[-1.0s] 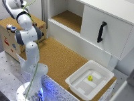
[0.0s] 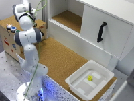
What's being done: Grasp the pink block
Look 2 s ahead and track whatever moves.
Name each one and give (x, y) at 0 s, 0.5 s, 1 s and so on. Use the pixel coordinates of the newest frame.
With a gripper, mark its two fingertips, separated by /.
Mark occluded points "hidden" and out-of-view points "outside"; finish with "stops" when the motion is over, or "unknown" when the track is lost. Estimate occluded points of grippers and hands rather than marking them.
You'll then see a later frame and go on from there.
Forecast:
gripper: (34, 22)/(27, 20) (35, 24)/(29, 22) (35, 23)/(28, 22) (34, 24)/(27, 23) (35, 24)/(28, 23)

